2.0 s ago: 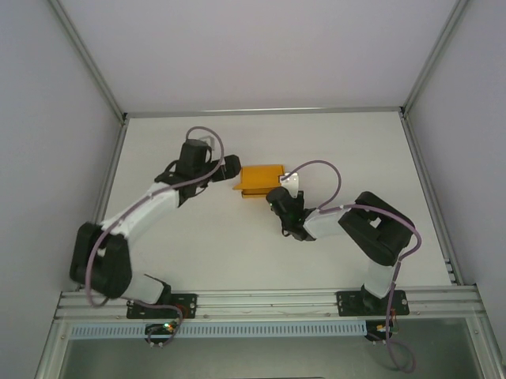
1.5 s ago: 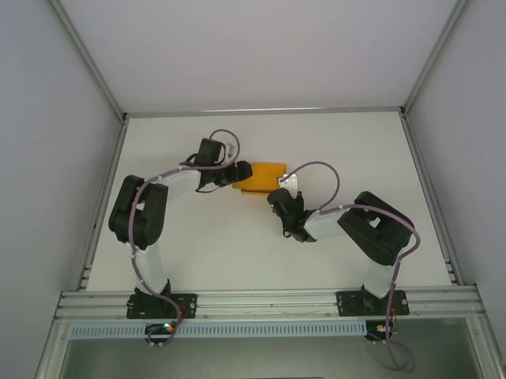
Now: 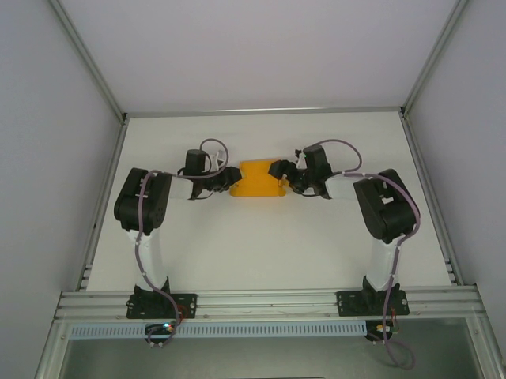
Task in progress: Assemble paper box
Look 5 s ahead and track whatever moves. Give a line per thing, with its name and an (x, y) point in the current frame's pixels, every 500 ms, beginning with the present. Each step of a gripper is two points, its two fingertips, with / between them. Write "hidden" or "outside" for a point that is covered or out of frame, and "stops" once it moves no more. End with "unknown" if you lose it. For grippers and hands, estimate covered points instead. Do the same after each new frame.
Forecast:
orange paper box: (259, 178) (259, 175) (267, 180) (268, 188) (267, 191) (266, 192) (267, 198) (267, 204) stops
robot's left gripper: (242, 177)/(245, 174) (238, 177)/(246, 171) (253, 167)/(272, 192) (247, 180)/(258, 209) (251, 185)/(257, 200) (251, 190)/(255, 202) (252, 202)/(255, 213) stops
robot's right gripper: (267, 171)/(281, 180) (269, 170)/(274, 175) (276, 167)/(281, 175) (278, 182)/(283, 192) (279, 182)/(283, 193) (278, 177)/(288, 198) (296, 168)/(314, 167) (282, 184)/(294, 177) (286, 190)/(293, 185) (288, 192)/(288, 192) (286, 191)/(286, 191)

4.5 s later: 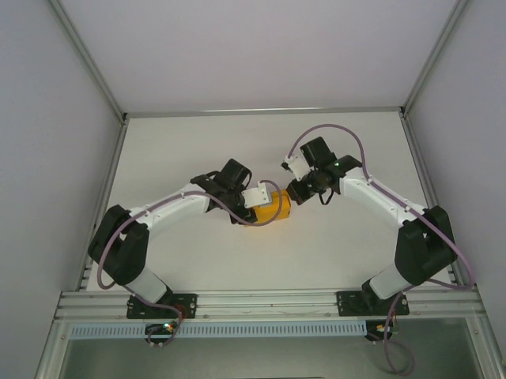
orange paper box: (266, 208) (266, 207) (265, 207) (263, 205) (261, 206) (258, 206) (256, 205) stops
robot's left gripper: (254, 204)/(257, 214) (255, 203)/(258, 213) (255, 202)/(258, 213) (252, 201)/(256, 211) (252, 200)/(256, 212) (248, 185)/(259, 210) (223, 175)/(240, 190) (224, 185)/(231, 190) (224, 187)/(233, 193) (226, 189)/(230, 193) (228, 189)/(228, 189)
robot's right gripper: (288, 192)/(288, 192) (287, 191)/(287, 191) (287, 191)/(287, 191) (282, 191)/(282, 191) (284, 196)/(284, 196) (280, 196)/(280, 196) (278, 195)/(278, 195) stops

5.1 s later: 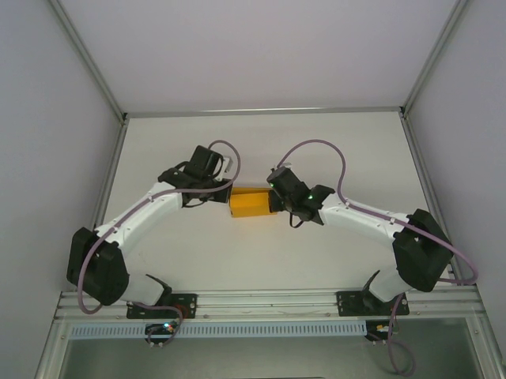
robot's left gripper: (228, 188)/(228, 188) (231, 188)/(231, 188) (233, 198)/(233, 198) (233, 197)/(234, 197) (235, 197)/(235, 197) (231, 199)/(240, 201) (219, 189)/(245, 191) (227, 197)/(238, 195) (234, 194)/(238, 193) (210, 162)/(234, 160) (163, 182)/(191, 175)
robot's right gripper: (275, 195)/(275, 195) (276, 195)/(276, 195) (277, 198)/(277, 198) (270, 202)/(287, 198) (272, 184)/(291, 183) (276, 192)/(288, 194) (276, 193)/(281, 194) (277, 193)/(280, 194) (278, 192)/(280, 193) (267, 169)/(290, 167) (252, 193)/(258, 168)

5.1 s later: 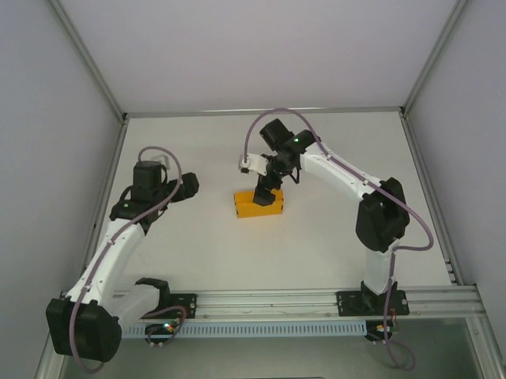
orange paper box: (259, 203) (259, 203) (260, 202) (259, 201) (261, 201) (263, 201) (263, 200) hidden (265, 179) (264, 182) (263, 186)
robot's left gripper: (164, 184)/(191, 176) (212, 189)/(231, 185) (232, 195)/(239, 193) (237, 190)/(238, 190) (238, 189)/(241, 189) (239, 189)/(241, 189) (232, 189)/(242, 189) (192, 179)/(217, 178) (187, 193)/(213, 188) (190, 197)/(214, 192) (243, 208)/(250, 208)
robot's right gripper: (254, 198)/(257, 172) (263, 188)/(276, 166) (270, 194)/(283, 181) (272, 193)/(277, 189) (261, 185)/(276, 171) (258, 202)/(269, 180) (264, 206)/(267, 195) (265, 179)/(270, 169) (263, 178)/(267, 168) (254, 220)/(261, 192) (261, 165)/(281, 152)

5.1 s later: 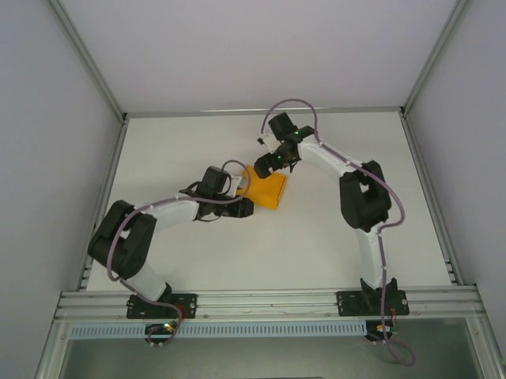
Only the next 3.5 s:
robot's left gripper: (247, 206)/(255, 206) (255, 201)/(261, 202) (258, 199)/(265, 200) (258, 198)/(268, 199) (241, 199)/(263, 204) (176, 175)/(205, 170) (138, 187)/(166, 181) (141, 184)/(168, 179)
robot's right gripper: (259, 169)/(279, 158) (256, 180)/(271, 172) (259, 182)/(269, 178) (262, 179)/(272, 175) (255, 179)/(276, 172) (292, 153)/(318, 149) (328, 181)/(355, 178) (335, 172)/(362, 171)

